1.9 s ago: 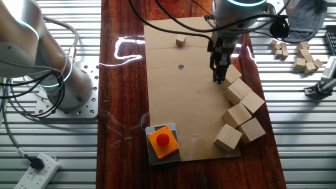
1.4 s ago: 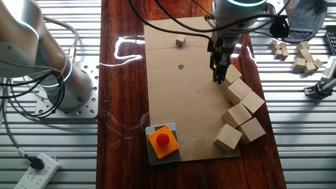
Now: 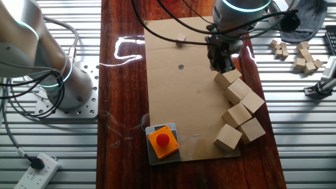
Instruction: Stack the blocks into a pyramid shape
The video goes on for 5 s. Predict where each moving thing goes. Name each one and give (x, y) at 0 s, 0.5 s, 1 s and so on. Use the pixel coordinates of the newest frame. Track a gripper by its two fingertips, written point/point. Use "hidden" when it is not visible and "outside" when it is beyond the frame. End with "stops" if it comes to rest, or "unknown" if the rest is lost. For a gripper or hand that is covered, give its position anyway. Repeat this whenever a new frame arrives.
gripper: (213, 67)/(214, 70) (213, 76)/(213, 76) (214, 99)/(214, 100) (220, 107)/(227, 115) (216, 100)/(235, 120) (219, 103)/(231, 118) (221, 107)/(229, 115) (225, 111)/(225, 111) (225, 111)/(225, 111) (225, 114)/(225, 115) (226, 124)/(232, 132)

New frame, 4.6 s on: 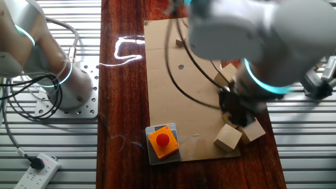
large wooden cube: (228, 138) (228, 138) (228, 138) (228, 138) (228, 138) (226, 138) (228, 138) (227, 136) (219, 126) (215, 120) (214, 119)
gripper: (226, 115)/(226, 116) (226, 124)/(232, 133) (221, 122)/(236, 140) (219, 123)/(241, 147) (220, 127)/(238, 144) (220, 127)/(237, 144) (225, 129)/(236, 144) (226, 126)/(237, 142) (218, 115)/(227, 132) (215, 108)/(222, 125) (216, 108)/(222, 125)

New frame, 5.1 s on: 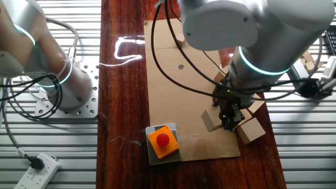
large wooden cube: (214, 119) (214, 119) (214, 118) (208, 110) (201, 101) (197, 95) (197, 95) (197, 97) (196, 98) stops
gripper: (216, 108)/(222, 125) (216, 108)/(222, 125) (215, 108)/(222, 125) (212, 102)/(217, 119) (202, 90)/(204, 107) (200, 86)/(200, 103) (200, 86)/(200, 103) (200, 89)/(199, 105) (199, 91)/(198, 107) (198, 93)/(197, 108) (197, 93)/(197, 108)

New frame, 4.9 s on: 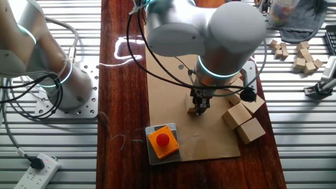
gripper: (197, 92)/(197, 108) (197, 93)/(197, 108) (197, 93)/(197, 108) (197, 93)/(197, 109) (196, 92)/(197, 110) (197, 90)/(198, 111) (199, 87)/(200, 108) (200, 85)/(202, 105) (211, 95)/(212, 103) (233, 104)/(233, 104) (241, 112)/(241, 112)

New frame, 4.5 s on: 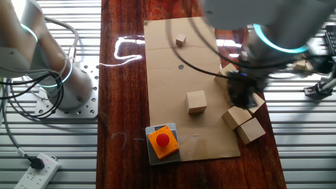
gripper: (228, 102)/(228, 102) (240, 110)/(240, 110) (242, 115)/(242, 115) (241, 114)/(244, 118) (241, 116)/(247, 120) (243, 120)/(254, 123) (242, 122)/(262, 121) (239, 124)/(271, 120) stops

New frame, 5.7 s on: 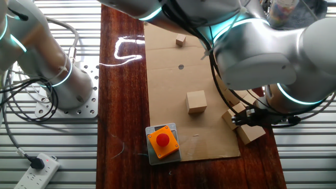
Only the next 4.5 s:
gripper: (240, 123)/(271, 121) (240, 123)/(271, 121) (241, 123)/(272, 122) (240, 125)/(271, 120) (242, 131)/(272, 125) (243, 133)/(272, 128) (242, 131)/(271, 126) (240, 132)/(269, 127) (242, 132)/(266, 128) (244, 132)/(261, 130)

